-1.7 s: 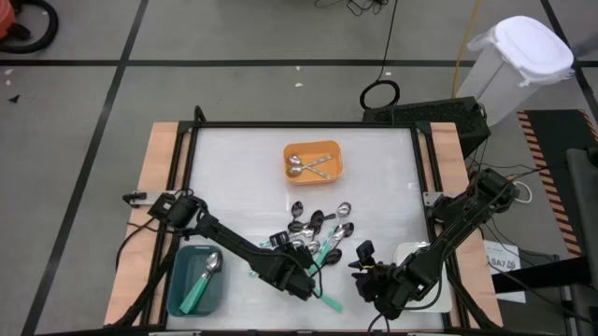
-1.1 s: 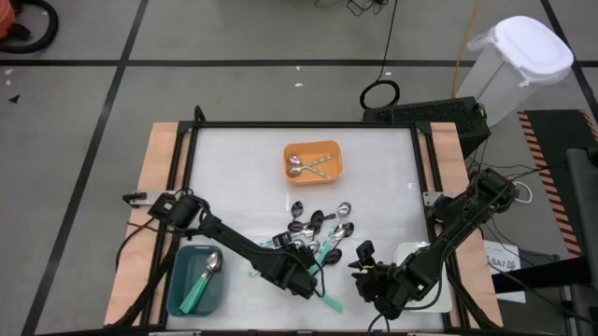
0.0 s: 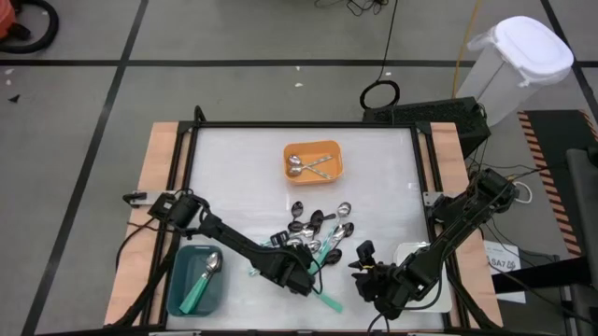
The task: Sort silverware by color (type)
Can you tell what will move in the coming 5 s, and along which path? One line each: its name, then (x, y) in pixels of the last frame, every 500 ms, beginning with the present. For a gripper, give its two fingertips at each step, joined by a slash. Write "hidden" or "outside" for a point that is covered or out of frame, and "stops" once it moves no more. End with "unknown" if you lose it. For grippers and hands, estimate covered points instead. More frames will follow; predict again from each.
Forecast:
green-handled spoon: (293, 257) (299, 263) (304, 269) (309, 275) (309, 282) (309, 289) (313, 296) (318, 300) stops
robot's left gripper: (294, 255)/(296, 260) (295, 256)/(295, 259) (302, 263)/(303, 265) (311, 273)/(312, 275) (305, 283)/(305, 285) (306, 282)/(307, 285) (319, 296)/(319, 298) (325, 299)/(325, 302) stops
robot's right gripper: (351, 273)/(348, 265) (351, 273)/(348, 265) (351, 273)/(348, 265) (347, 267)/(345, 259) (345, 268)/(344, 260) (349, 290)/(346, 280) (350, 302)/(345, 294) (346, 301)/(343, 296) (346, 306)/(345, 305) (346, 306)/(344, 302) (345, 301)/(343, 298)

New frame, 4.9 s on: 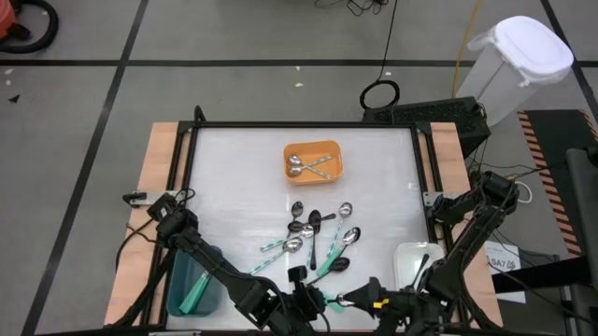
green-handled spoon: (320, 301) (320, 303) (329, 298) (339, 277) (342, 262) (340, 250) stops
robot's left gripper: (326, 300)/(326, 303) (328, 299)/(328, 303) (329, 287)/(331, 297) (330, 276)/(333, 285) (335, 270)/(337, 279) (325, 269)/(328, 278) (324, 266)/(326, 275) (327, 262)/(329, 270) (328, 259)/(330, 268) stops
robot's right gripper: (345, 301)/(343, 297) (344, 298)/(344, 298) (344, 294)/(344, 294) (356, 269)/(356, 269) (361, 254)/(361, 254) (358, 243)/(358, 243) stops

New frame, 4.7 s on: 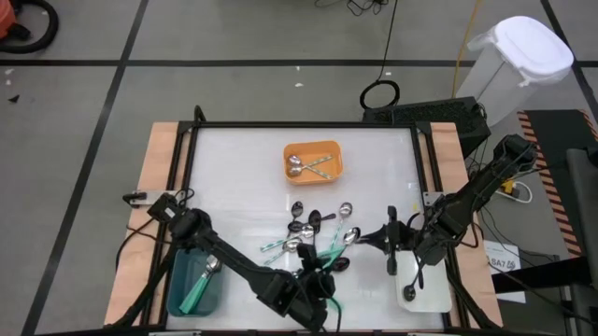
green-handled spoon: (336, 248) (336, 248) (336, 247) (336, 247) (336, 247) (336, 248) (332, 248) (323, 249) (314, 249) (297, 251) (267, 255)
robot's left gripper: (331, 258)/(332, 266) (330, 256)/(331, 264) (324, 253)/(328, 267) (324, 244)/(328, 256) (322, 243)/(325, 254) (319, 245)/(321, 251) (319, 246)/(320, 250) (310, 248)/(311, 252) (289, 251)/(291, 255) (283, 248)/(285, 253) (259, 272)/(261, 279)

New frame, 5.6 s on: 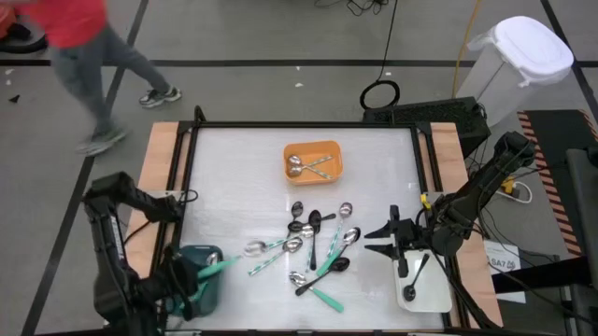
green-handled spoon: (232, 260) (221, 264) (211, 267) (205, 267) (204, 269) (203, 275) (202, 279) stops
robot's left gripper: (213, 268)/(215, 274) (189, 286)/(192, 290) (187, 288)/(192, 291) (191, 280)/(196, 282) (179, 289)/(184, 291) (182, 291)/(187, 293) (184, 294)/(189, 297) (185, 295)/(192, 299) (210, 289)/(216, 296) (251, 253)/(253, 263) (267, 219)/(267, 228)
robot's right gripper: (365, 246)/(364, 237) (364, 246)/(364, 237) (364, 246)/(364, 237) (364, 246)/(364, 237) (364, 246)/(364, 237) (364, 246)/(364, 237) (364, 246)/(364, 237) (364, 246)/(364, 237) (364, 246)/(364, 237) (367, 243)/(366, 234) (375, 223)/(375, 214)

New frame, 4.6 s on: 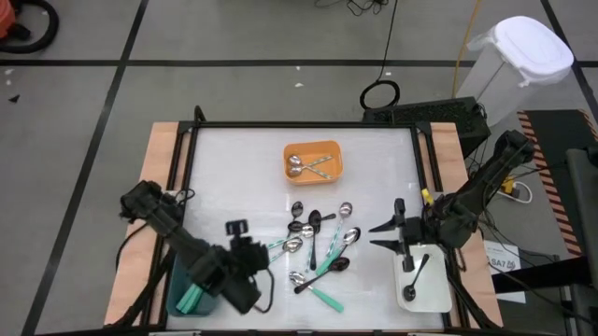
robot's left gripper: (257, 245)/(258, 254) (269, 215)/(268, 224) (284, 217)/(283, 223) (287, 220)/(287, 222) (303, 231)/(303, 233) (305, 226)/(304, 228) (278, 209)/(278, 211) (274, 208)/(274, 211) (274, 209)/(274, 212) (273, 210)/(274, 212) (270, 213)/(271, 215)
robot's right gripper: (369, 240)/(369, 231) (375, 219)/(376, 210) (375, 222)/(375, 213) (371, 233)/(371, 224) (370, 234)/(370, 225) (366, 236)/(366, 227) (366, 238)/(366, 229) (361, 241)/(361, 232) (352, 246)/(352, 239) (344, 260)/(342, 252) (335, 269)/(332, 257)

